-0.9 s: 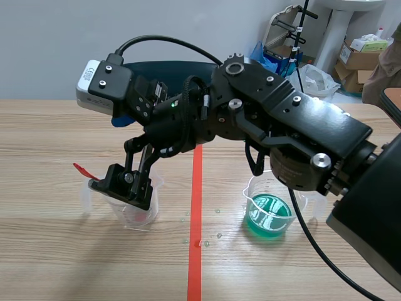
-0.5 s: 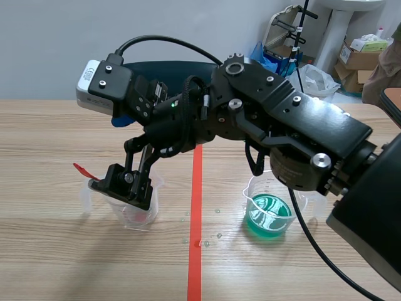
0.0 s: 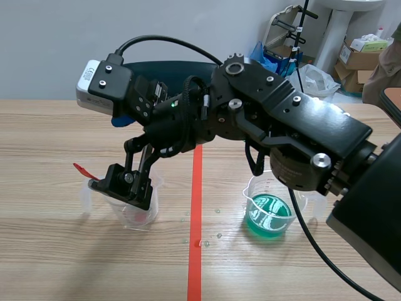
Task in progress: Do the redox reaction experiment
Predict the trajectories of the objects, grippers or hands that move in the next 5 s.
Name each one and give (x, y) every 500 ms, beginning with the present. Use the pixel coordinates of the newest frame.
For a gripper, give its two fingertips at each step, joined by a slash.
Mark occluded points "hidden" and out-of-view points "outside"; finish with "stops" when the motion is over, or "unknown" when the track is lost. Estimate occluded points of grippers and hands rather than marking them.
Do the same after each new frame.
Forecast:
metal spoon with red handle: (113, 189) (112, 191) (120, 202) stops
robot's right gripper: (94, 178)/(115, 122) (85, 178)/(110, 121) (98, 192)/(125, 124) (169, 151)/(210, 95) (220, 134)/(277, 80) (249, 142)/(312, 89) (250, 145)/(312, 92) (249, 146)/(312, 92) (249, 146)/(312, 92) (251, 159)/(311, 106) (251, 159)/(311, 106)

